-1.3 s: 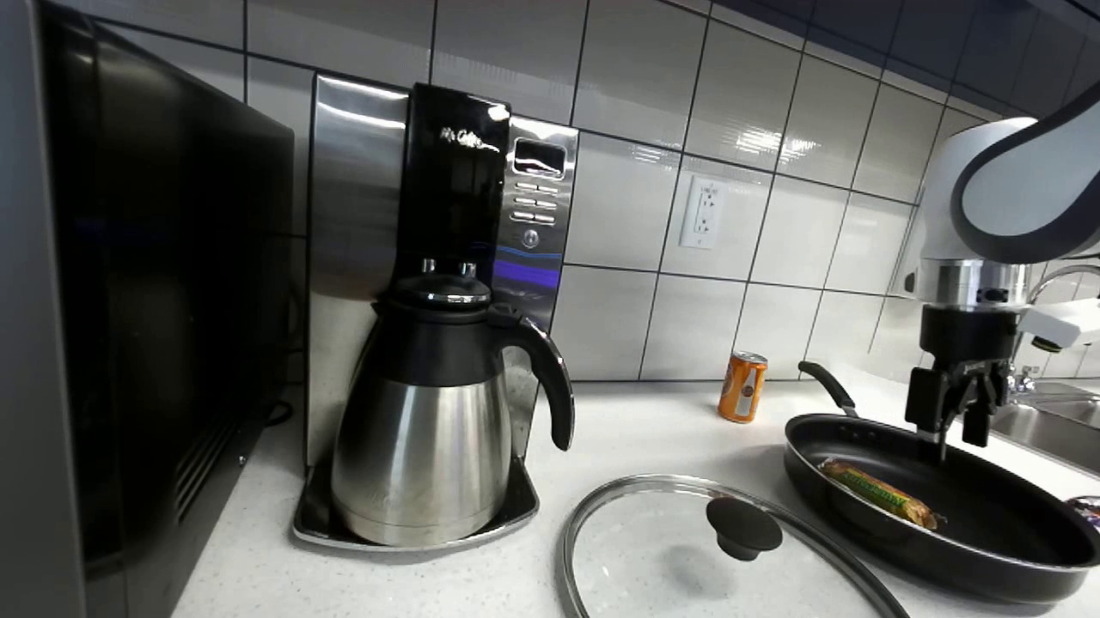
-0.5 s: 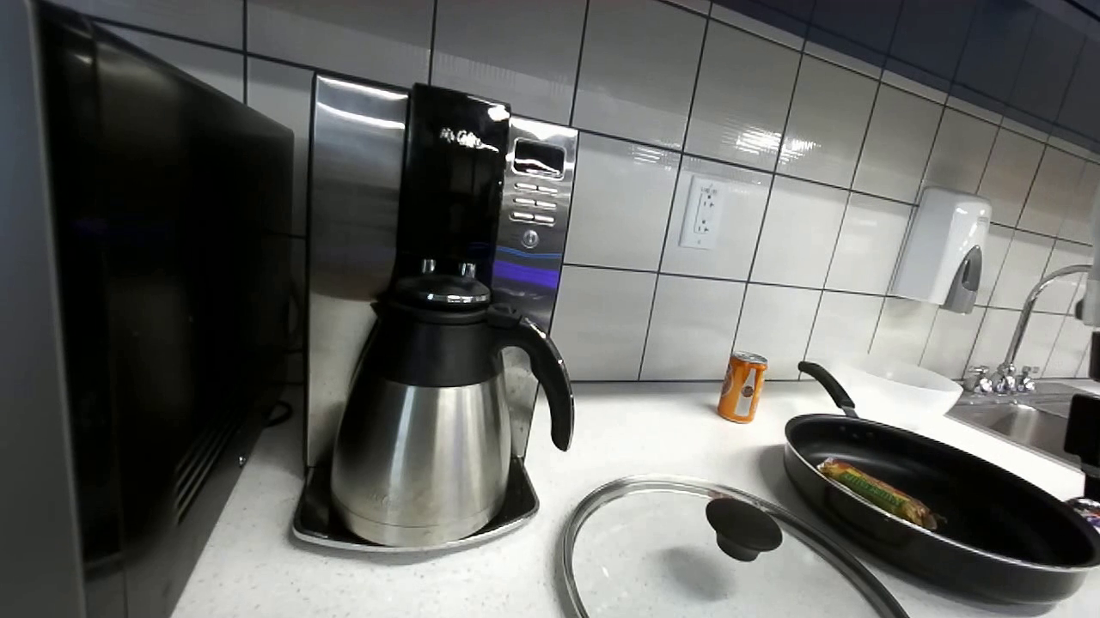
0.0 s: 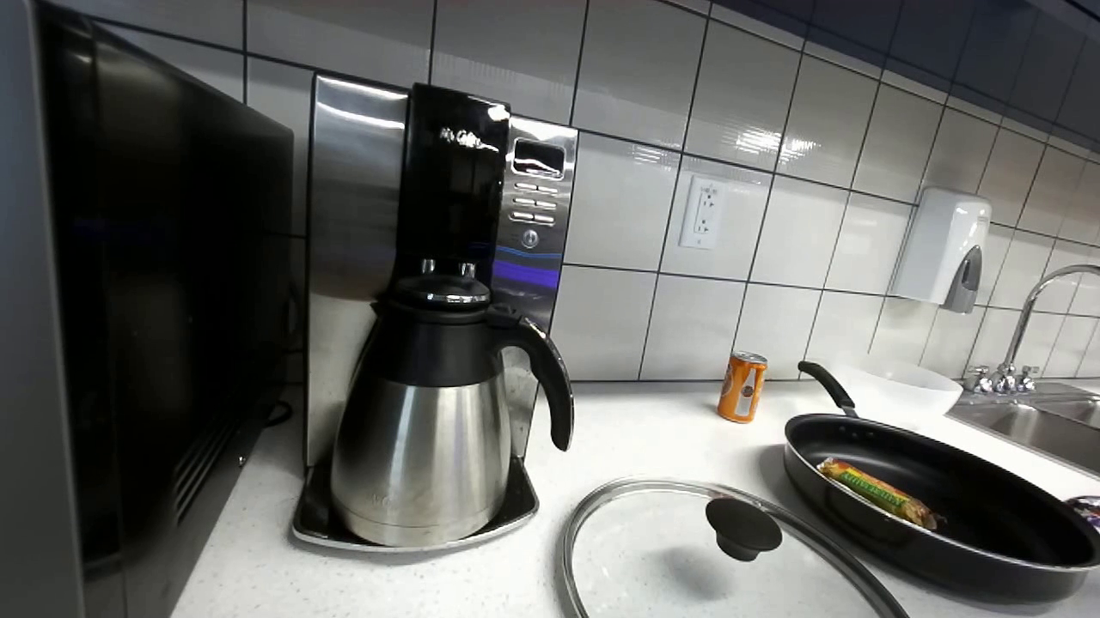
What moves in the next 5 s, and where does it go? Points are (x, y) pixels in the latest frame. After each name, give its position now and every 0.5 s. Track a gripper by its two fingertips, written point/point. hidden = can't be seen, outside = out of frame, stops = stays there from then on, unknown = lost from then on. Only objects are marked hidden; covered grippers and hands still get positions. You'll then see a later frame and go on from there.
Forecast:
yellow wrapped snack bar: hidden hidden hidden hidden hidden hidden hidden (1074, 463) (1029, 458) (972, 452) (933, 460)
gripper: outside outside outside outside outside outside outside outside/(1080, 475) (1019, 436)/(1002, 444) (954, 425)/(940, 434) (920, 452)/(908, 462)

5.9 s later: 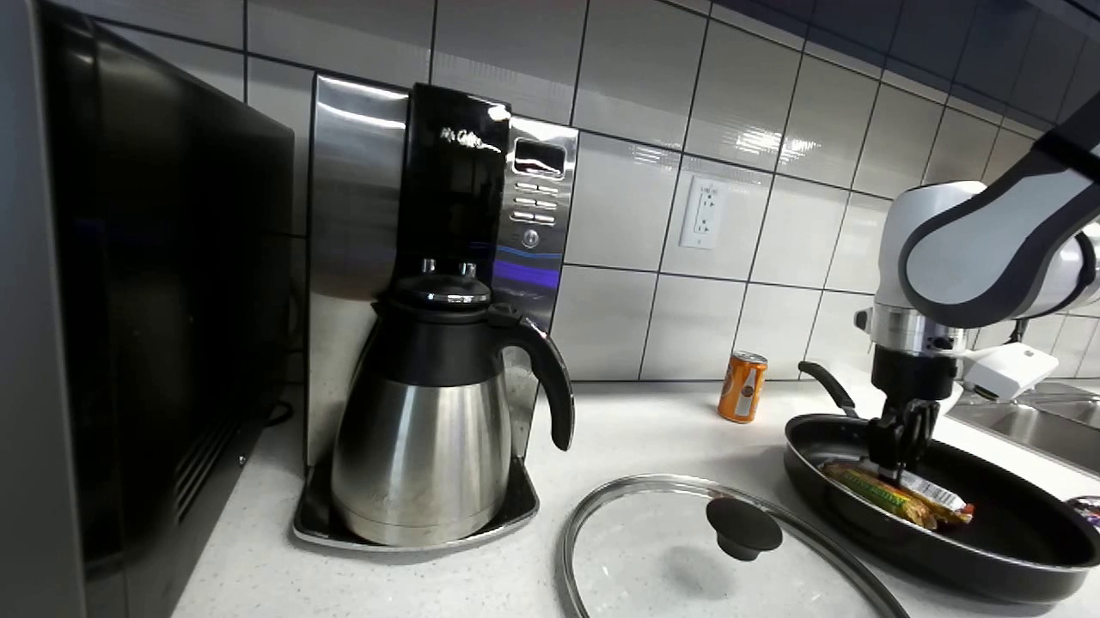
gripper: (901, 483)/(890, 494) (899, 467)/(880, 486) (908, 438)/(882, 460) (950, 422)/(924, 442) (1024, 428)/(1000, 448) (1096, 444)/(1085, 468) outside outside outside outside outside

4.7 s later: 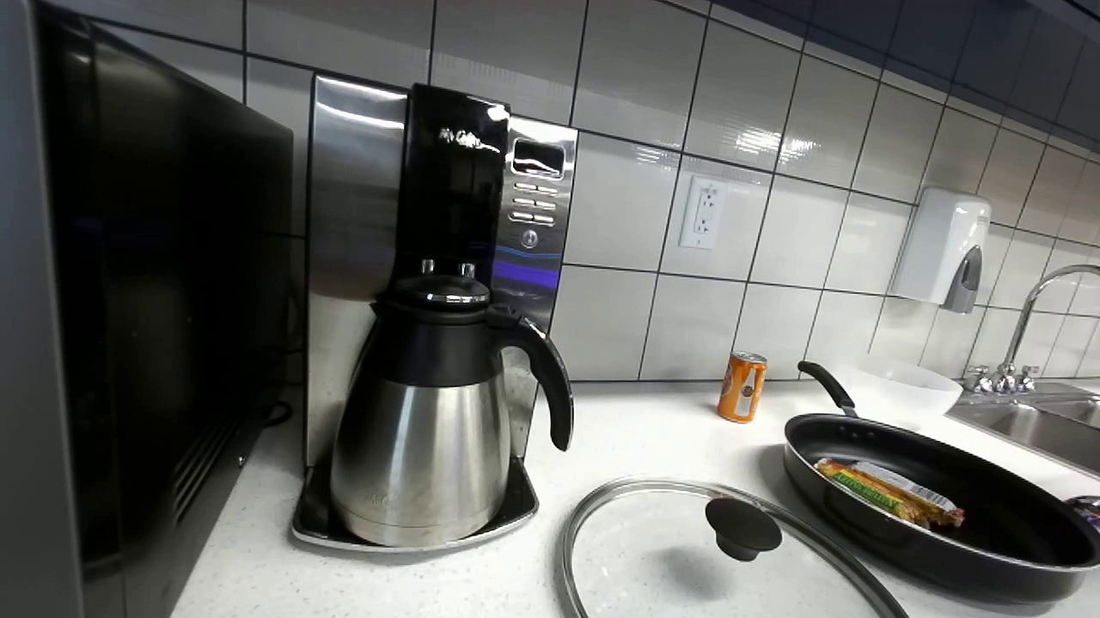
dark purple snack packet: (1095, 513) (1095, 513) (1095, 513) (1095, 513) (1091, 508) (1079, 482) (1066, 455) (1022, 435) (978, 428) (955, 436) (943, 453)
gripper: outside outside outside (1095, 500)/outside (1098, 514)/outside (1094, 491)/(1097, 495) (1057, 453)/(1060, 457) (998, 433)/(1000, 437) (955, 426)/(957, 430) (931, 435)/(932, 439) (919, 451)/(919, 455)

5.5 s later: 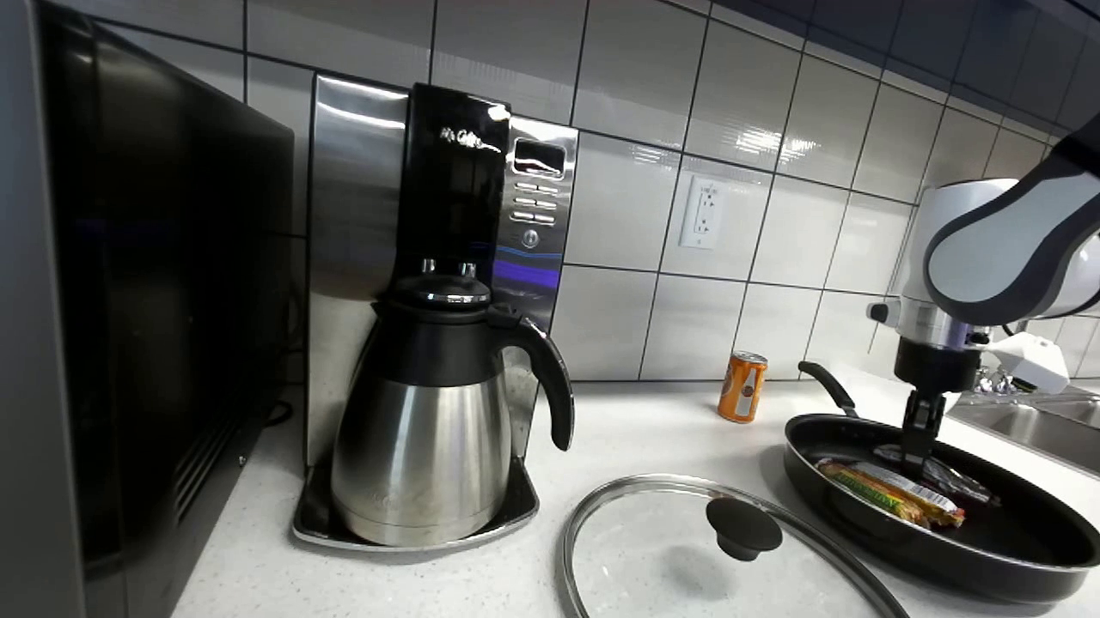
gripper: (912, 473)/(911, 477) (910, 476)/(908, 484) (911, 440)/(904, 464) (899, 412)/(892, 439) (872, 410)/(863, 437) (855, 414)/(842, 441) (854, 415)/(841, 441) (836, 408)/(820, 432) (811, 408)/(795, 433) (771, 403)/(751, 429) (733, 391)/(704, 415)

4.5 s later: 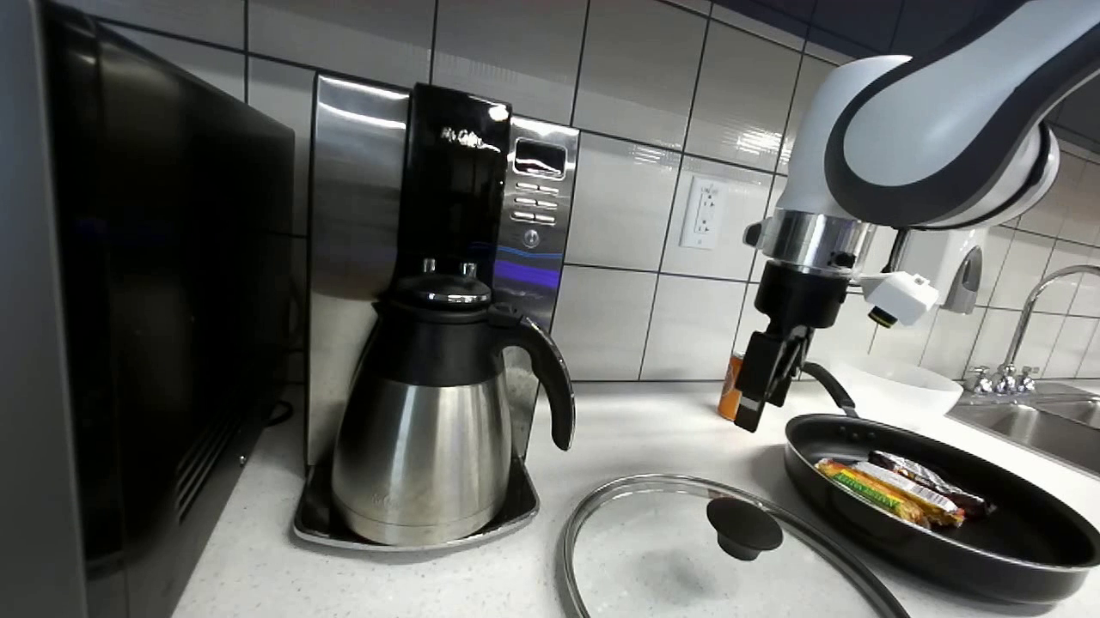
gripper: (769, 403)/(747, 428) (731, 391)/(701, 414) (697, 392)/(659, 414) (684, 412)/(642, 437) (694, 433)/(650, 462) (698, 454)/(652, 485) (712, 477)/(666, 511) (725, 497)/(679, 534) (735, 502)/(688, 540) (749, 514)/(701, 553) (757, 519)/(710, 559)

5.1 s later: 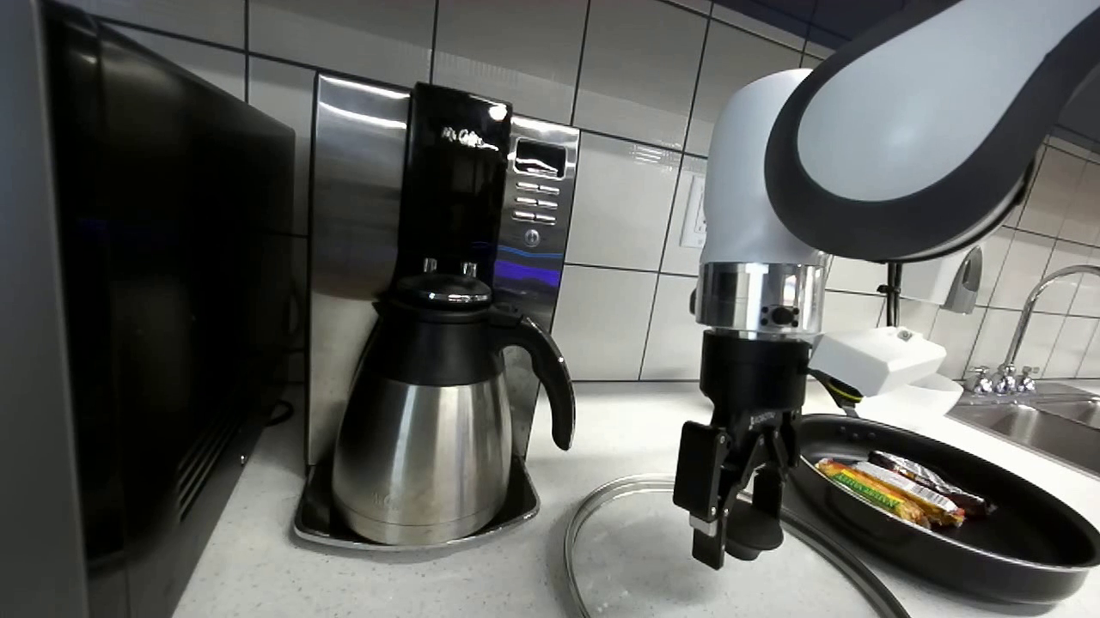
glass lid with black knob: (734, 572) (729, 575) (733, 568) (755, 548) (784, 522) (817, 497) (894, 491) (946, 486) (989, 482) (1014, 478) (993, 474)
gripper: (758, 519)/(711, 559) (752, 530)/(720, 557) (751, 522)/(719, 549) (758, 478)/(727, 502) (776, 443)/(747, 463) (815, 419)/(790, 435) (888, 418)/(868, 431) (970, 426)/(954, 438) (1024, 427)/(1009, 437) (1033, 424)/(1019, 433) (1002, 420)/(989, 430)

